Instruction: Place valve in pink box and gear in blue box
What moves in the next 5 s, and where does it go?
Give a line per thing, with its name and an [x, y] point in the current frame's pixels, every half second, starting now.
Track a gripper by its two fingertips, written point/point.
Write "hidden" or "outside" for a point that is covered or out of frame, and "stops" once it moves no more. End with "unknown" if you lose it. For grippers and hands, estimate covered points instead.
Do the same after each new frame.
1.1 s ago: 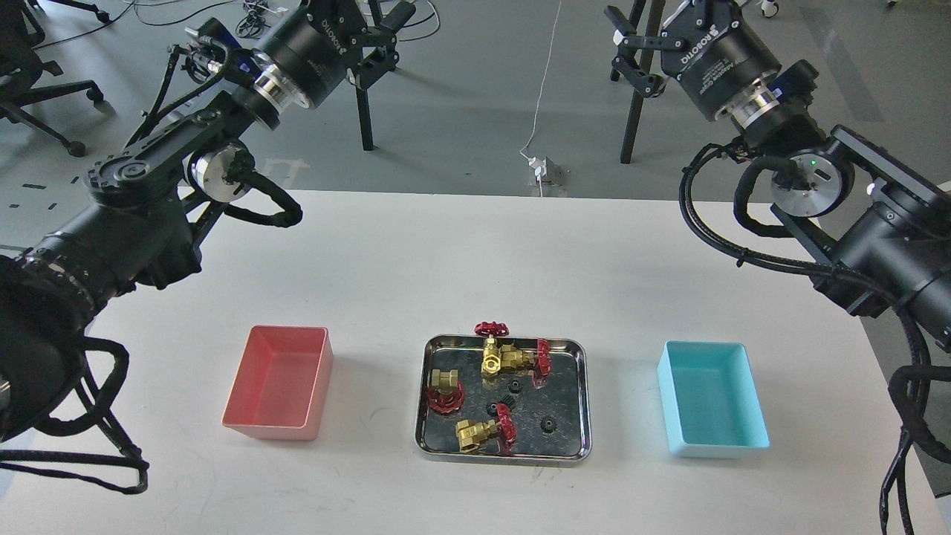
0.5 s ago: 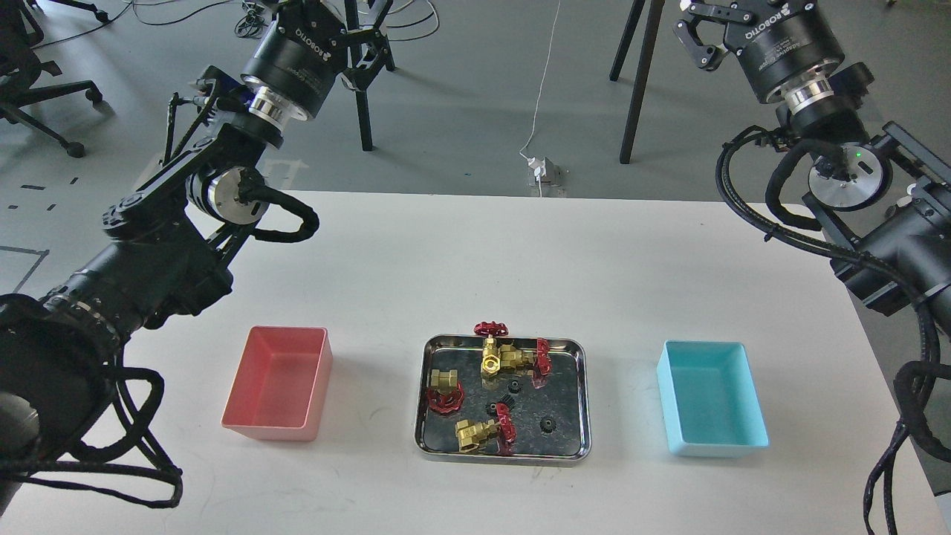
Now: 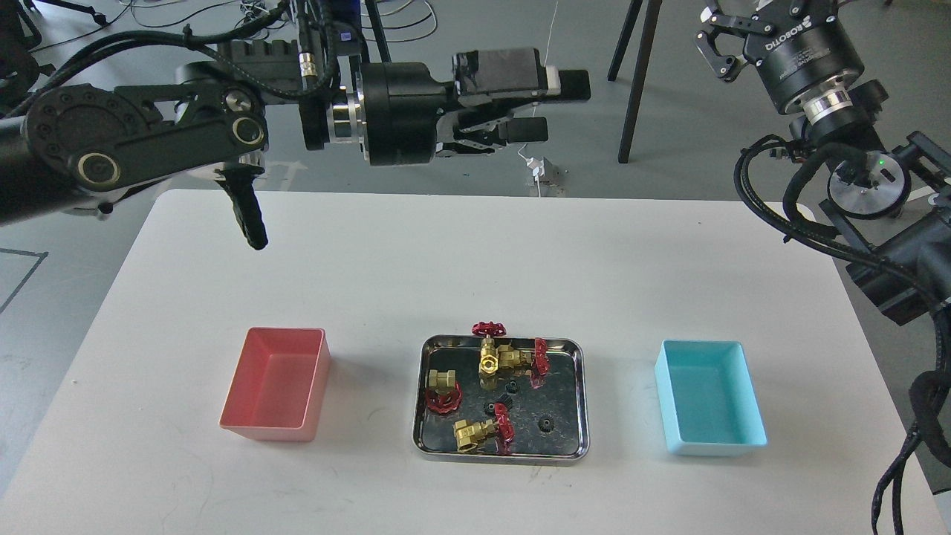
brass valve with red handwheel: [444, 391] [444, 391] [444, 391] [444, 391] [445, 375] [447, 354] [392, 305] [272, 347] [271, 360] [277, 368] [279, 372]
robot's left gripper: [564, 67]/[537, 121] [471, 346]/[453, 288] [450, 407]/[437, 356] [444, 406]/[434, 369] [443, 394]/[438, 373] [447, 380]/[446, 372] [383, 275]/[379, 267] [264, 348]/[259, 341] [268, 369]/[263, 361] [288, 378]/[266, 342] [312, 230]/[275, 210]
robot's right gripper: outside outside outside outside/[682, 2] outside/[683, 7] outside/[689, 10] outside outside outside outside outside/[626, 4]

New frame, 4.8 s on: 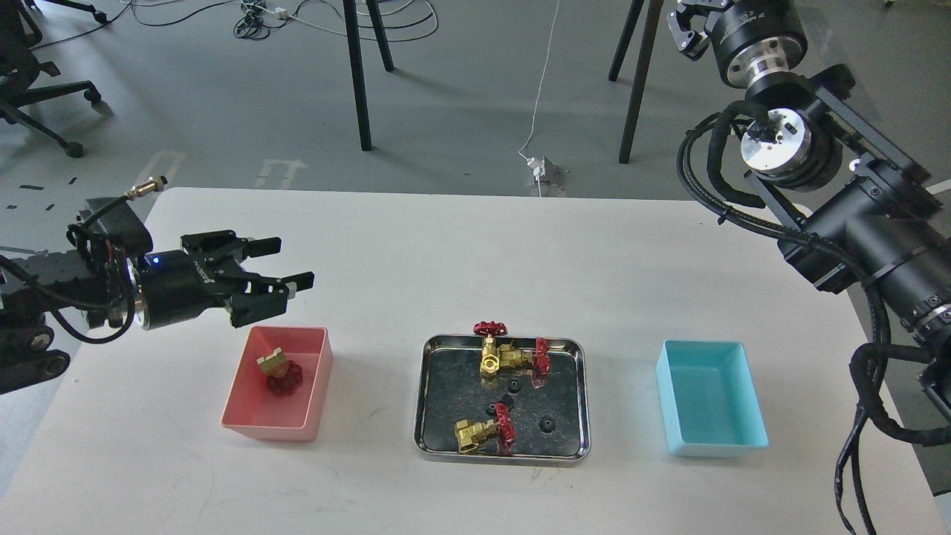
small black gear: [547, 425] [547, 425] [547, 425] [547, 425] [547, 425] [547, 425] [547, 425] [547, 425] [542, 420] [550, 381] [659, 357]
robot's left gripper: [302, 296]/[271, 264] outside/[340, 53] outside/[410, 49] outside/[427, 71] [378, 2]/[423, 84] [388, 9]/[432, 90] [391, 12]/[435, 92] [392, 19]/[435, 99] [394, 27]/[438, 105] [398, 18]/[443, 98] [439, 26]/[482, 107]
robot's right gripper: outside [512, 199]/[556, 186] [582, 428]/[596, 390] [552, 440]/[561, 402] [529, 434]/[534, 398] [549, 439]/[552, 407] [543, 435]/[547, 405] [551, 432]/[553, 413] [550, 426]/[551, 418] [541, 371]/[542, 367] [691, 347]/[694, 341]

